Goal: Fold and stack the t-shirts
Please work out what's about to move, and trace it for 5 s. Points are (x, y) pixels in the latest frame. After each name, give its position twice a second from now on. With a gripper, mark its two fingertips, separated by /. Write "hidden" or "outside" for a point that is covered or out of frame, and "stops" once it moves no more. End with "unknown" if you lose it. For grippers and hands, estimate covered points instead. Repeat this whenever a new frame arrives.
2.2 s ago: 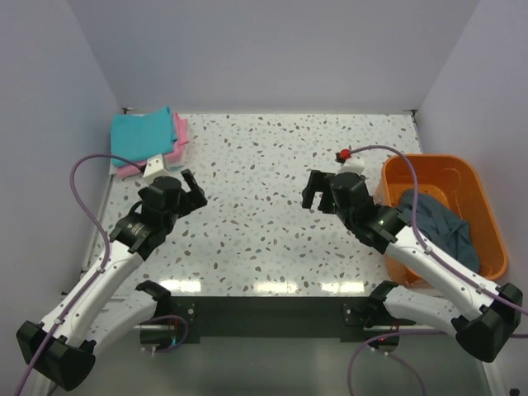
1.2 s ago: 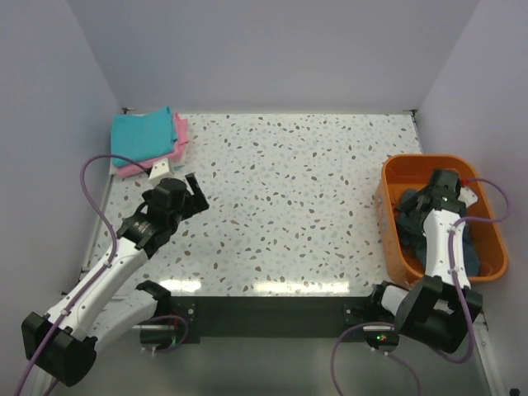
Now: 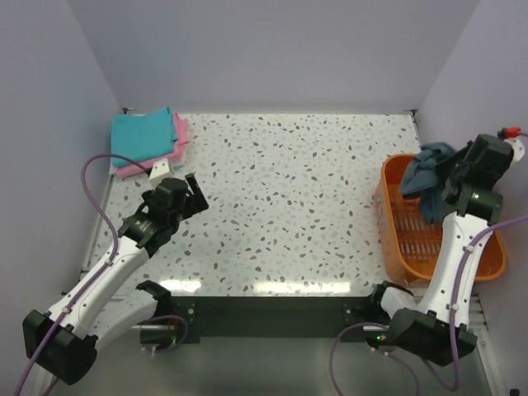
dark blue-grey t-shirt: (431, 179) (339, 151) (277, 172) (270, 191) (270, 191) (266, 186) (261, 175) (244, 166) (256, 125) (272, 122) (271, 173)
robot's left gripper: (173, 207)/(201, 196) (173, 208)/(201, 197) (170, 216)/(198, 203) (193, 214)/(217, 204) (210, 197)/(218, 193) (215, 188)/(215, 188) (190, 136)/(190, 136) (148, 94)/(148, 94) (213, 35)/(213, 35) (183, 31)/(183, 31) (175, 215)/(200, 204)
robot's right gripper: (441, 162)/(443, 165) (314, 98)/(319, 98) (315, 194)/(343, 197) (297, 217)/(324, 218) (279, 233)/(305, 232) (294, 227)/(294, 227) (351, 157)/(351, 157) (376, 113)/(376, 113) (337, 54)/(337, 54) (400, 43)/(400, 43) (318, 245)/(331, 245)

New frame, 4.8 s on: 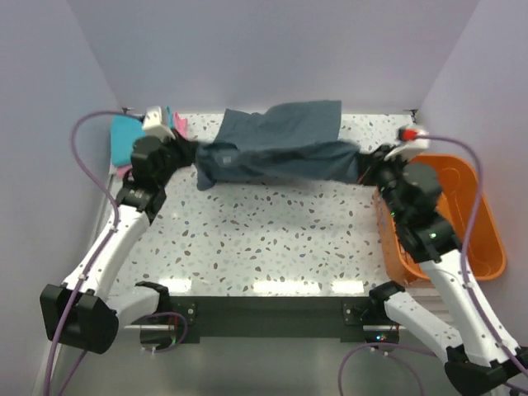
dark blue-grey t-shirt: (279, 147) (268, 181) (268, 181) (273, 187) (258, 193) (253, 194) (255, 193) (263, 190) (265, 184) stops
robot's left gripper: (195, 143)/(196, 143) (166, 210)/(191, 197) (207, 206)/(232, 199) (200, 200)/(224, 190) (230, 147)/(252, 142) (230, 138)/(253, 135) (212, 188)/(237, 185) (213, 204)/(237, 199) (217, 176)/(241, 172) (181, 230)/(207, 218) (180, 253)/(197, 243)
robot's right gripper: (355, 154)/(355, 154) (311, 253)/(334, 252) (292, 218)/(318, 219) (277, 237)/(302, 231) (208, 284)/(232, 268) (257, 214)/(285, 211) (295, 185)/(321, 188) (306, 206)/(332, 210) (311, 207)/(337, 212) (317, 212)/(344, 219) (317, 215)/(344, 222)

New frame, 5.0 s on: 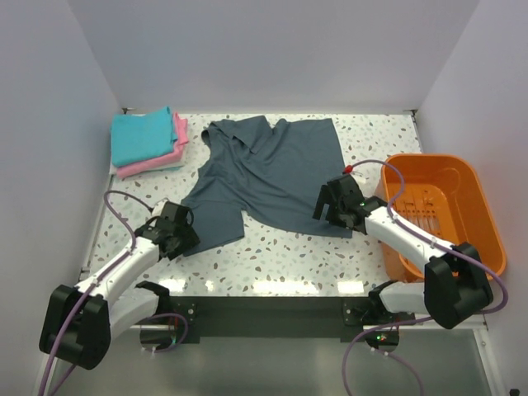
dark blue-grey t-shirt: (266, 181) (266, 181) (266, 181) (267, 177) (269, 167) (249, 162) (221, 213) (250, 235) (256, 226) (261, 215) (265, 211)
robot's left gripper: (182, 252)/(197, 243) (194, 244)/(194, 244) (184, 243)/(184, 243) (182, 243)/(182, 243) (183, 207)/(183, 207) (115, 107)/(115, 107) outside (157, 70)/(157, 70) (207, 120)/(207, 120) (213, 107)/(213, 107) (207, 125)/(207, 125)
robot's right gripper: (317, 215)/(344, 223) (327, 220)/(354, 230) (337, 226)/(358, 235) (338, 228)/(346, 232) (347, 213)/(347, 213) (415, 138)/(415, 138) (462, 155)/(462, 155) (372, 150)/(372, 150) (338, 158)/(338, 158) (344, 134)/(344, 134) (346, 145)/(346, 145)

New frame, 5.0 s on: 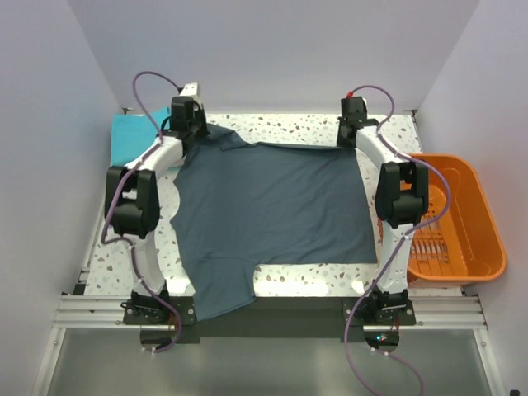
dark blue-grey t-shirt: (266, 210) (267, 218) (268, 224) (268, 227) (268, 227) (268, 226) (266, 215) (266, 189) stops
robot's left gripper: (207, 126)/(207, 126) (197, 157)/(197, 157) (190, 194)/(191, 194) (191, 227)/(194, 225) (180, 224)/(205, 211) (199, 201)/(224, 191) (209, 173)/(233, 165) (215, 151)/(236, 143) (209, 157)/(235, 153) (181, 253)/(208, 242) (193, 248)/(197, 246)
robot's right gripper: (346, 144)/(346, 144) (353, 149)/(353, 149) (356, 151)/(356, 151) (357, 165)/(357, 164) (335, 168)/(361, 167) (316, 174)/(341, 174) (327, 171)/(352, 175) (329, 156)/(353, 160) (320, 160)/(348, 160) (320, 214)/(348, 219) (323, 210)/(350, 217)

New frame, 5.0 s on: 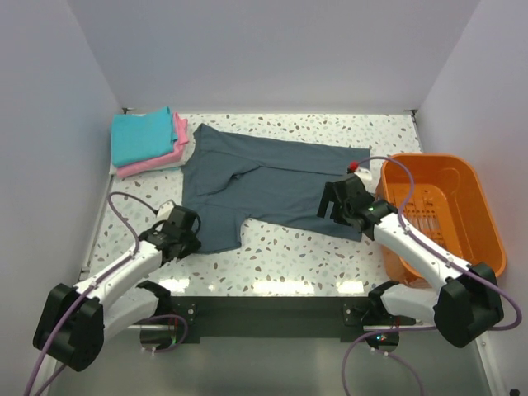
dark blue-grey t-shirt: (266, 186) (266, 186) (266, 186) (267, 186) (268, 182) (270, 173) (271, 167) stops
robot's left gripper: (191, 250)/(197, 246) (194, 246)/(194, 246) (191, 246)/(191, 246) (193, 242)/(193, 242) (204, 212)/(204, 212) (205, 171)/(205, 171) (205, 145)/(205, 145) (202, 139)/(202, 139) (194, 146)/(215, 133) (209, 170)/(232, 158) (221, 176)/(238, 168)
robot's right gripper: (322, 210)/(350, 217) (335, 223)/(362, 235) (342, 231)/(361, 243) (347, 231)/(353, 235) (347, 219)/(347, 220) (352, 190)/(352, 190) (352, 175)/(353, 175) (353, 170)/(353, 170) (338, 156)/(362, 165) (307, 172)/(332, 177) (311, 179)/(335, 184)

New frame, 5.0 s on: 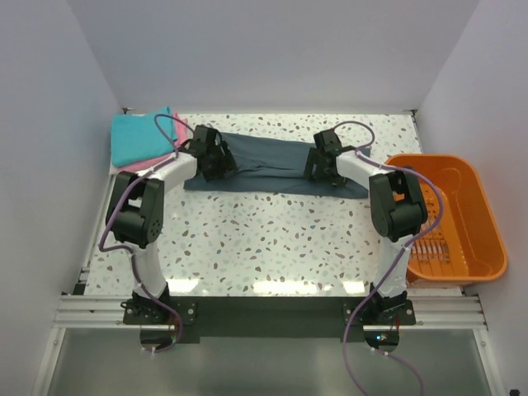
dark blue-grey t-shirt: (271, 164) (272, 164) (274, 164) (274, 164) (274, 164) (275, 165) (277, 176) (278, 193) (272, 190) stops
robot's left gripper: (221, 176)/(238, 168) (230, 168)/(230, 168) (244, 139)/(244, 139) (244, 145)/(264, 151) (217, 126)/(243, 129) (218, 168)/(242, 166) (231, 148)/(254, 146) (255, 133)/(274, 129) (262, 131)/(279, 126) (264, 123)/(287, 122) (224, 236)/(250, 238)
robot's right gripper: (311, 179)/(335, 184) (313, 177)/(337, 184) (315, 176)/(339, 183) (315, 176)/(339, 183) (321, 152)/(345, 158) (323, 162)/(347, 167) (317, 187)/(341, 195) (257, 258)/(283, 258) (237, 285)/(263, 275) (271, 249)/(299, 246) (296, 251)/(324, 253)

